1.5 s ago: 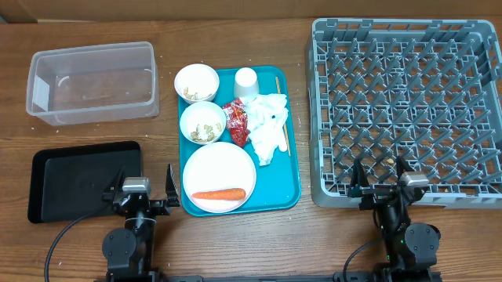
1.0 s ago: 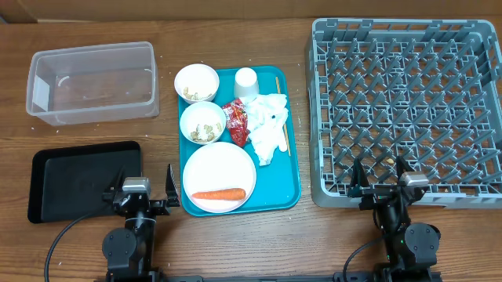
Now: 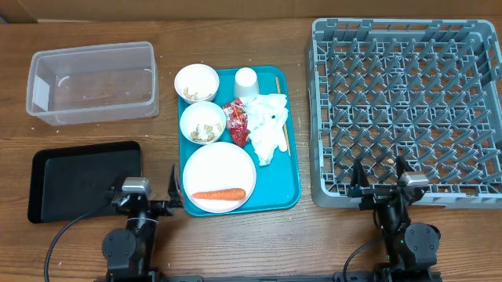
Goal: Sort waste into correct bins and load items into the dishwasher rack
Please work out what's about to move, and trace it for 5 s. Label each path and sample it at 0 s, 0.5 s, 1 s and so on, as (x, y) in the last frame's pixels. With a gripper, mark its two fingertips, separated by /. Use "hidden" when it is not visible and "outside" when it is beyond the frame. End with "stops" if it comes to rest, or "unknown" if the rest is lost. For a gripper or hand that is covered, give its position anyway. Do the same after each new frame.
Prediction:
orange carrot: (220, 194) (220, 194) (220, 194) (220, 194) (220, 194) (220, 194) (220, 194) (220, 187) (220, 186) (217, 177) (212, 165)
robot's left gripper: (136, 165)/(177, 167) (183, 169)/(205, 181) (153, 190)/(186, 187) (160, 161)/(189, 153) (190, 202)/(205, 167) (199, 201)/(211, 163) (215, 208)/(229, 173) (228, 195)/(237, 171) (224, 196)/(232, 177) (222, 187)/(223, 185) (214, 177)/(217, 173)

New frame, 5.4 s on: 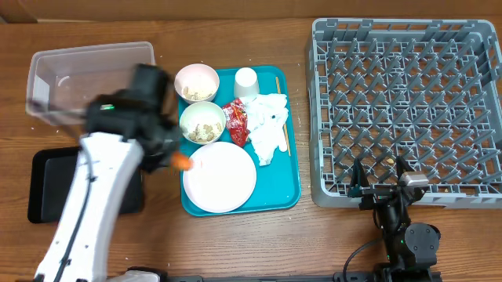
orange carrot: (168, 156) (121, 185) (91, 202) (89, 203) (89, 203) (89, 203) (89, 203) (89, 203) (89, 203) (89, 203) hidden
white bowl: (202, 123) (202, 123) (202, 123) (202, 123) (202, 123) (202, 123) (202, 123) (202, 123) (202, 123) (202, 121) (181, 120)
robot's left gripper: (160, 157)/(164, 152) (85, 189)/(87, 180) (77, 209)/(89, 169) (107, 186)/(128, 149) (173, 136)/(211, 127) (190, 127)/(226, 130) (201, 128)/(232, 134) (207, 132)/(227, 137) (215, 133)/(220, 135) (220, 130)/(220, 130) (211, 119)/(212, 119)

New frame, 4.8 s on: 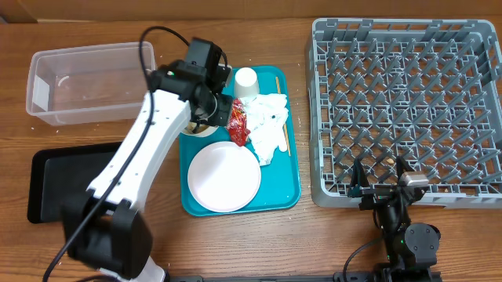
white bowl: (198, 115) (147, 130) (119, 145) (107, 155) (100, 154) (103, 155) (104, 154) (111, 157) (113, 158) (116, 138) (174, 114)
robot's left gripper: (220, 116)/(220, 116) (161, 122)/(161, 122) (125, 131)/(125, 130) (101, 148)/(101, 148) (87, 149)/(87, 149) (92, 150)/(92, 150) (90, 151)/(90, 151) (93, 152)/(93, 152) (99, 153)/(99, 153) (113, 132)/(113, 132) (200, 111)/(200, 111)

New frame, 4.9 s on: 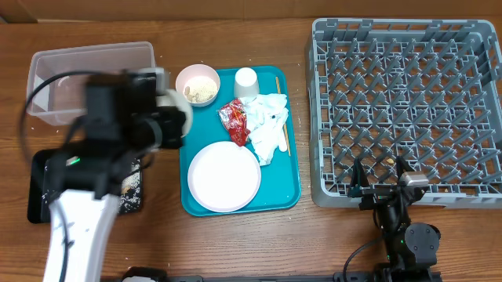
white bowl: (171, 114) (182, 117) (192, 120) (203, 124) (203, 124) (203, 124) (203, 124) (202, 124) stops
pink bowl: (198, 85) hidden hidden hidden hidden hidden hidden hidden (197, 82) (194, 78) (158, 96)
robot's left gripper: (186, 115)/(186, 115) (216, 116)/(217, 116) (201, 122)/(229, 124) (194, 91)/(229, 91) (198, 96)/(228, 104) (202, 88)/(225, 95) (211, 91)/(221, 94) (215, 93)/(217, 93) (217, 91)/(217, 91) (218, 71)/(218, 71) (142, 81)/(142, 81)

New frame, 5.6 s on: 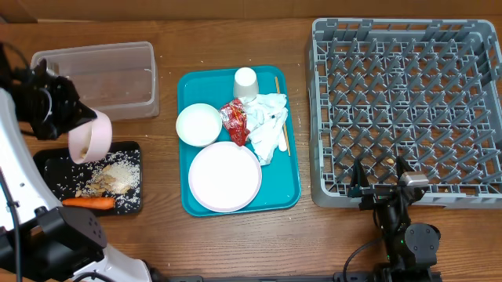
pink bowl: (90, 136) (106, 157) (100, 158) (90, 155) (98, 145) (106, 135) (115, 125) hidden hidden (202, 84) (202, 84)
robot's left gripper: (97, 115)/(97, 115) (99, 140)/(99, 140) (85, 149)/(85, 149) (72, 148)/(72, 148) (72, 146)/(72, 146) (77, 148)/(77, 148) (100, 120)/(100, 120) (163, 61)/(163, 61) (211, 53)/(211, 53) (212, 65)/(214, 65) (206, 71)/(218, 71)

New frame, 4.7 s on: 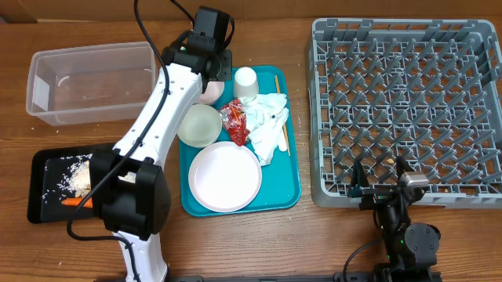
crumpled white napkin: (266, 125) (266, 125) (266, 125) (266, 125) (266, 125) (270, 128) (229, 107) (158, 70) (109, 83) (97, 98) (97, 98)
robot's left gripper: (206, 66)/(218, 66) (219, 80)/(228, 80) (256, 111)/(284, 116) (258, 120)/(282, 128) (261, 122)/(276, 130) (265, 129)/(265, 129) (271, 107)/(271, 107) (172, 61)/(172, 61) (71, 71)/(107, 49) (116, 88)/(139, 70) (214, 110)/(242, 106)

